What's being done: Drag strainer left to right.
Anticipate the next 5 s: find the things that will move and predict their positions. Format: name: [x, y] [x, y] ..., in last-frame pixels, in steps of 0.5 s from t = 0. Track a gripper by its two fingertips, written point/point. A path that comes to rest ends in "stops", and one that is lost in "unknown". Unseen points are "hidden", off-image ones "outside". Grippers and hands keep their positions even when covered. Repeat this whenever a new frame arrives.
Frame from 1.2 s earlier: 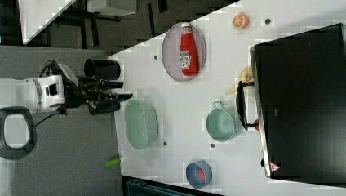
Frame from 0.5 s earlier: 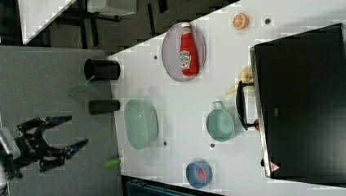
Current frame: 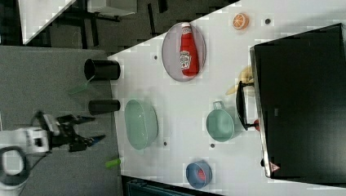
green oval strainer: [141, 124] [141, 124] [141, 124] [141, 124] [143, 123] [147, 122] [153, 119] [163, 116] [175, 114] [186, 112] [191, 112]
black robot gripper: [96, 119]/[105, 136] [112, 116]/[120, 133] [129, 113]/[134, 131] [144, 111]/[146, 129] [147, 113]/[149, 134] [151, 113]/[152, 134] [157, 108]/[159, 130] [169, 102]/[171, 125] [182, 99]/[184, 123] [194, 98]/[196, 123] [198, 96]/[201, 120]

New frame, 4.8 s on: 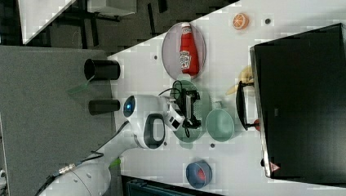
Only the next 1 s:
black robot gripper: [200, 97]/[201, 124] [188, 94]/[194, 114] [151, 87]/[161, 105]

